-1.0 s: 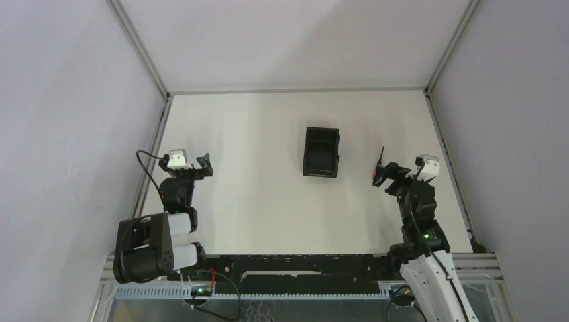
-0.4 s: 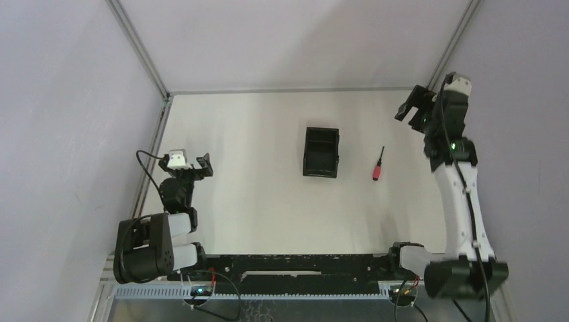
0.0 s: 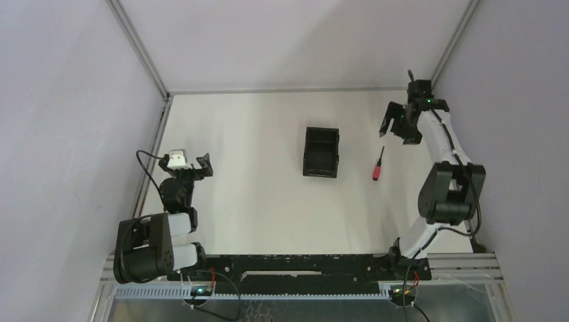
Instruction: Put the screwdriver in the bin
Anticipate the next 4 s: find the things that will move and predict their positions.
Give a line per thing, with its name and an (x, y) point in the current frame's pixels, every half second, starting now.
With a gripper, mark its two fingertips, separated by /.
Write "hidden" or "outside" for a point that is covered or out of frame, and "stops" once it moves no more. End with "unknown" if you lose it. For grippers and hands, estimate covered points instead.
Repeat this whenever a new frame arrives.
red-handled screwdriver: (378, 166) (378, 166) (383, 158) (388, 121) (321, 113) (321, 146) (321, 159) stops
right gripper: (380, 135)/(403, 143) (371, 166)/(384, 169) (380, 157)/(386, 158) (385, 120)/(390, 122) (319, 112)/(324, 112) (316, 144)/(324, 143) (315, 151)/(327, 150) (320, 137)/(335, 137) (354, 144)/(370, 145)

